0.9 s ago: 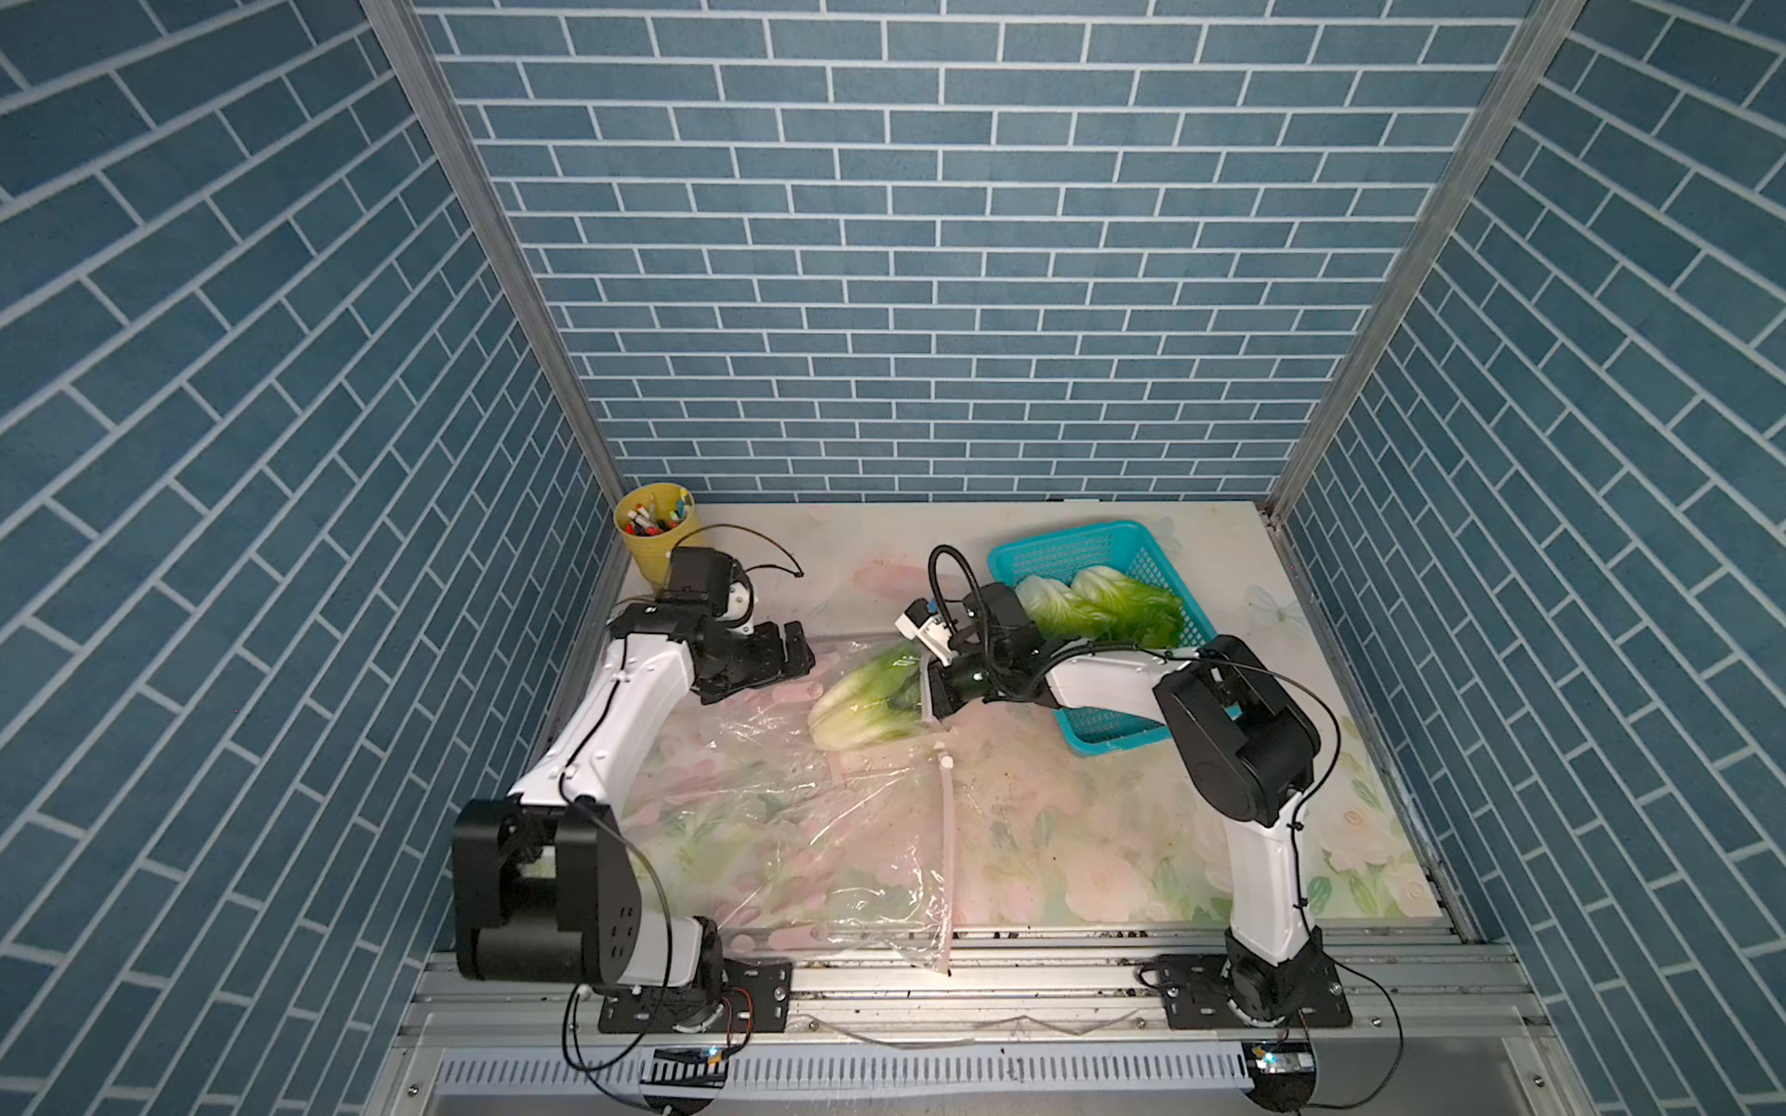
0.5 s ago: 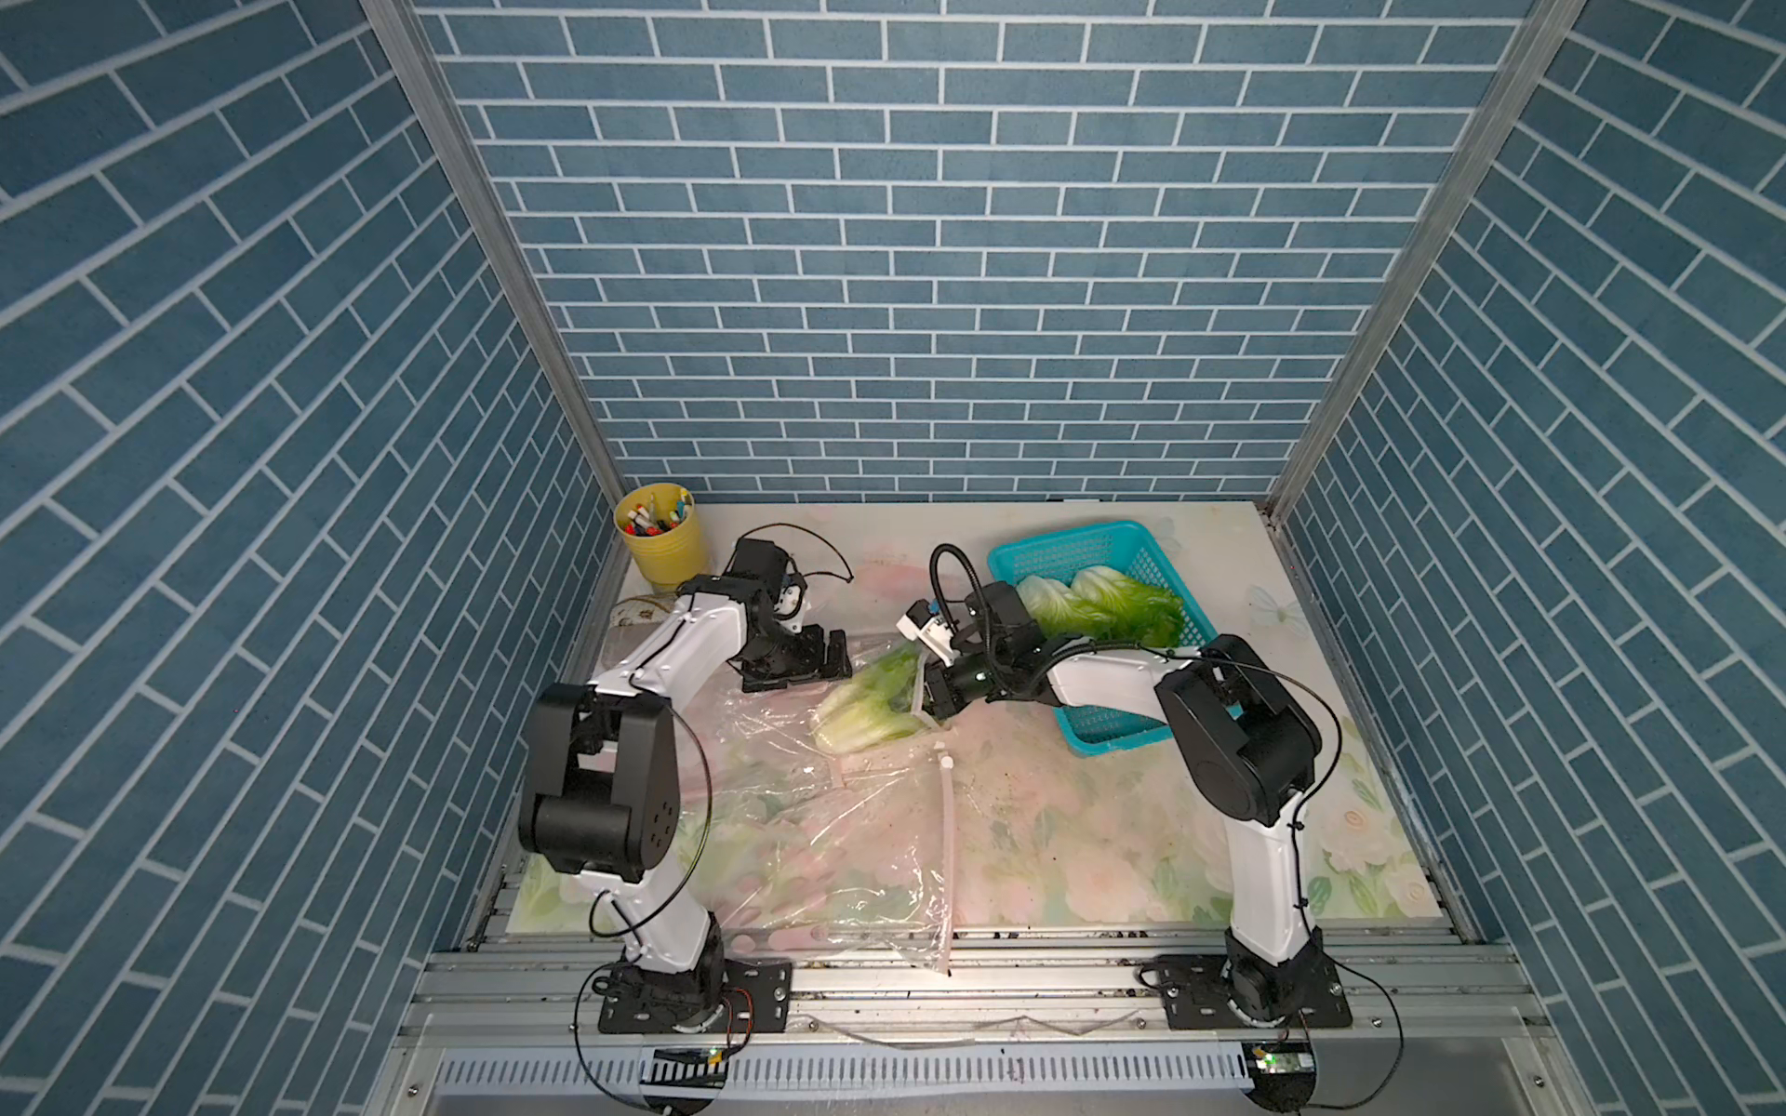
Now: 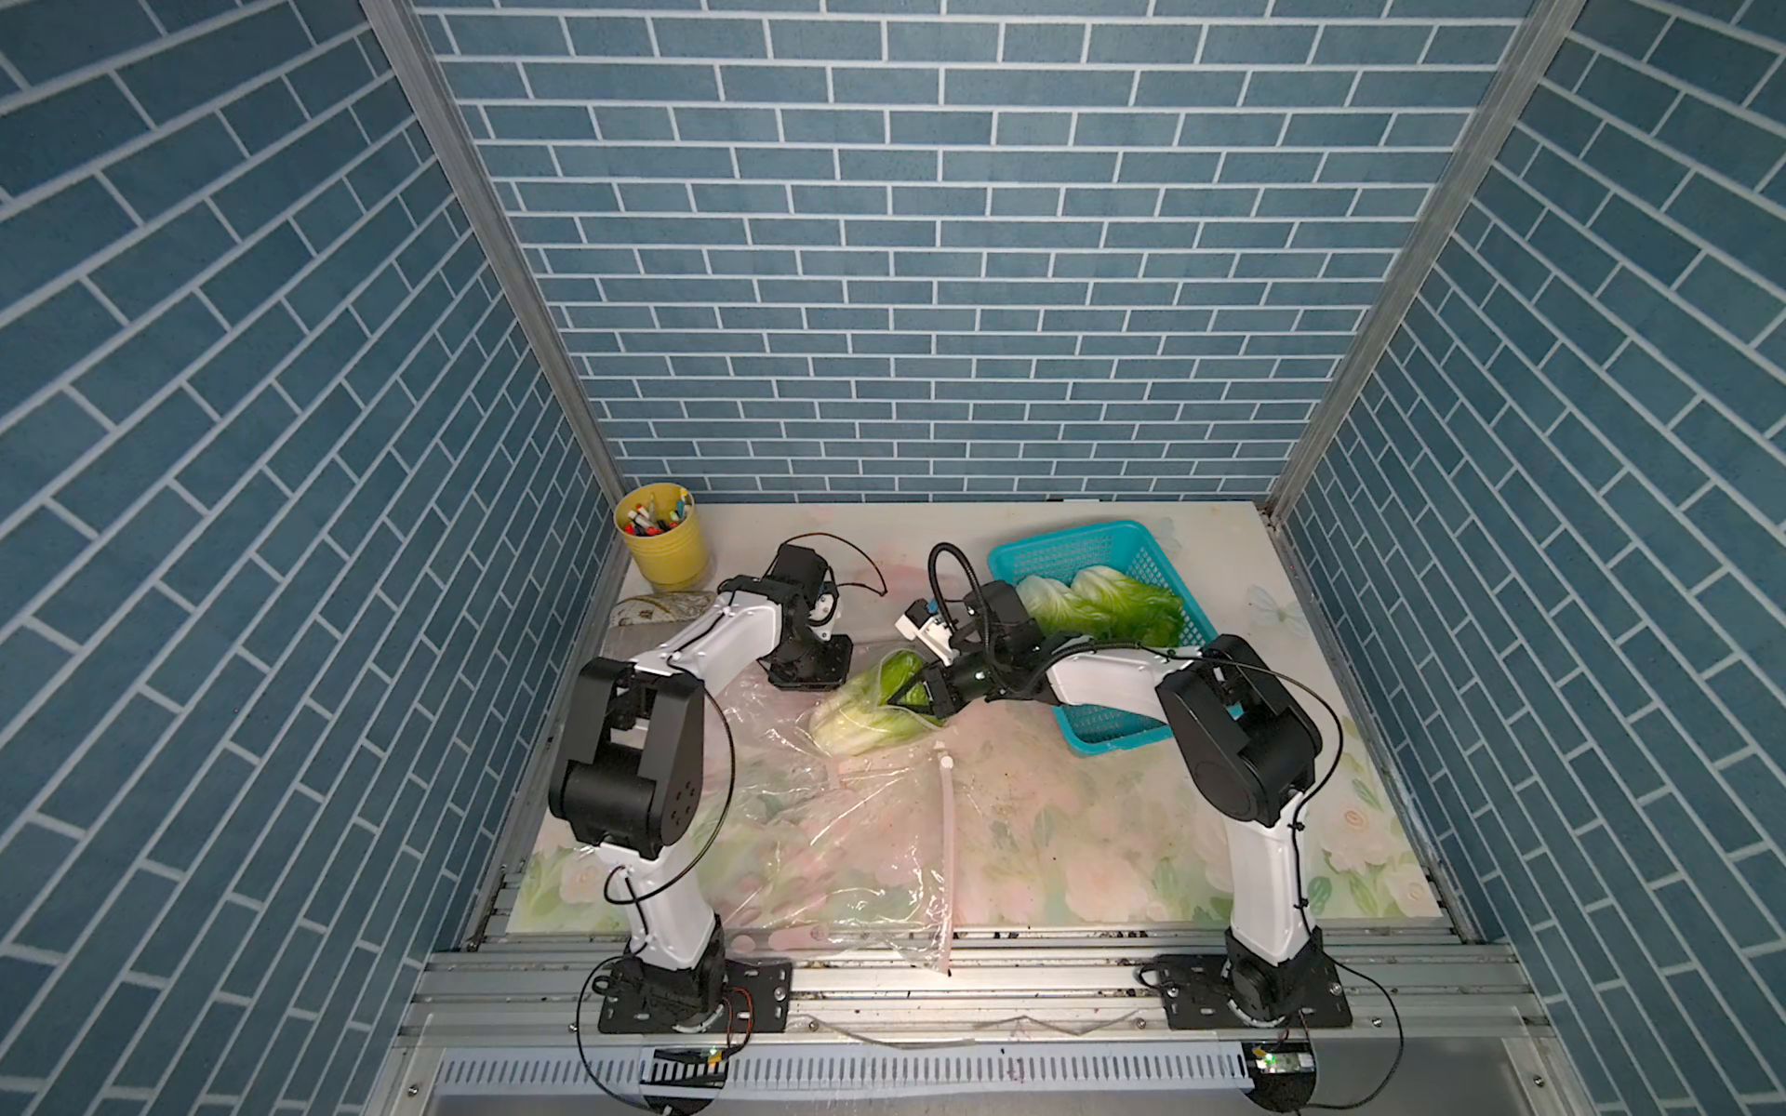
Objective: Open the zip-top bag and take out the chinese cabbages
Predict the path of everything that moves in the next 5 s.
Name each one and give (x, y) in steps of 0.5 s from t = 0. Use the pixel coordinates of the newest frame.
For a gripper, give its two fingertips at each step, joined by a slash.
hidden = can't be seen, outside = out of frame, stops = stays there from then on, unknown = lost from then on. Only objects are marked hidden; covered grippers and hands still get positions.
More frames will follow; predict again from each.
pale green chinese cabbage: (874, 706) (889, 694) (916, 668) (960, 629) (1004, 590) (1097, 585) (1155, 621) (1140, 659) (1133, 688) stops
robot's left gripper: (835, 686)/(836, 686) (797, 699)/(798, 699) (806, 691)/(807, 691) (794, 706)/(796, 706) (776, 708)/(810, 699) (751, 674)/(817, 662) (760, 658)/(828, 648) (773, 658)/(839, 650) (774, 658)/(840, 650) (774, 658)/(840, 651) (757, 655)/(827, 647)
robot's right gripper: (890, 705)/(891, 704) (910, 710)/(912, 709) (933, 670)/(935, 669) (977, 630)/(979, 629) (1029, 574)/(1031, 573) (1113, 572)/(1115, 570) (1176, 633)/(1178, 631) (1144, 666)/(1146, 666) (1132, 672)/(1148, 675) (1148, 640)/(1204, 647) (1154, 675)/(1166, 679)

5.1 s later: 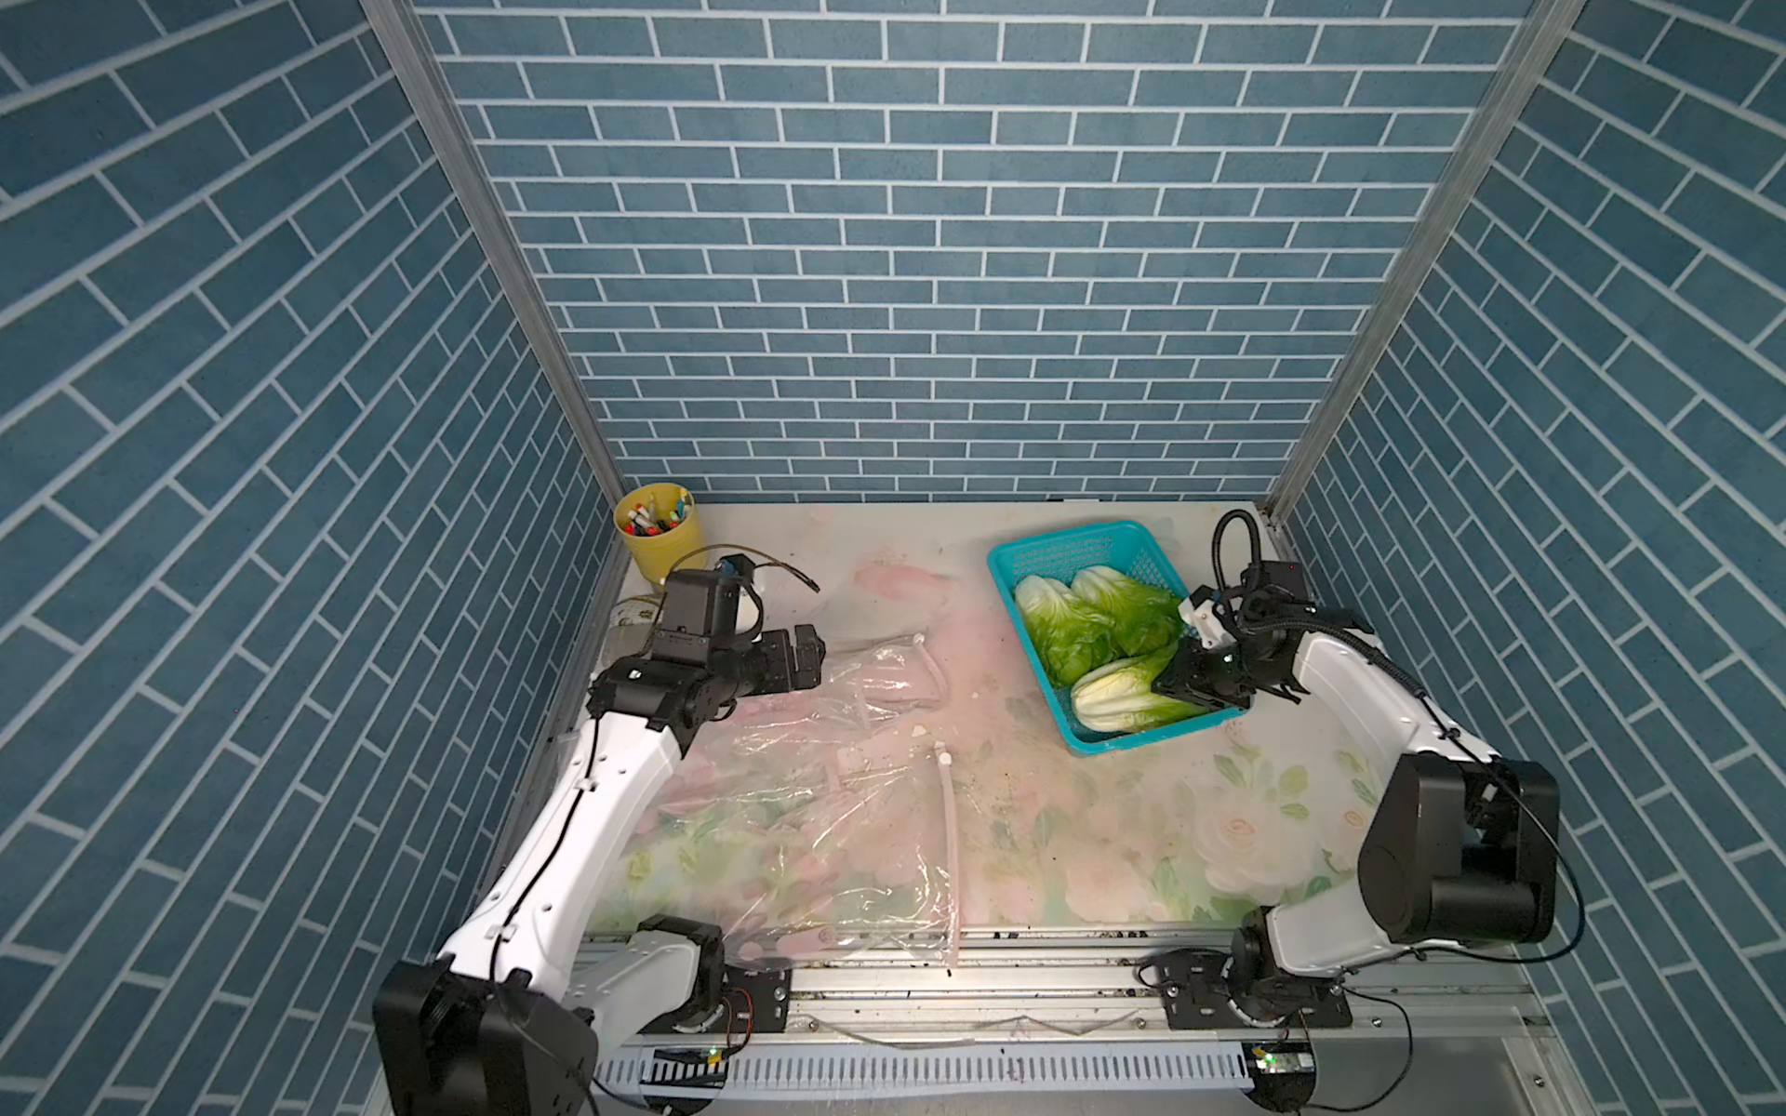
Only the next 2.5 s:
robot's left gripper: (752, 658)/(823, 649) (729, 668)/(803, 659) (668, 652)/(751, 644) (649, 681)/(727, 660) (690, 681)/(761, 677) (698, 655)/(767, 655)
robot's right gripper: (1152, 687)/(1160, 690) (1146, 646)/(1175, 654) (1211, 631)/(1286, 641) (1185, 645)/(1253, 651) (1182, 632)/(1248, 636) (1184, 631)/(1250, 636)

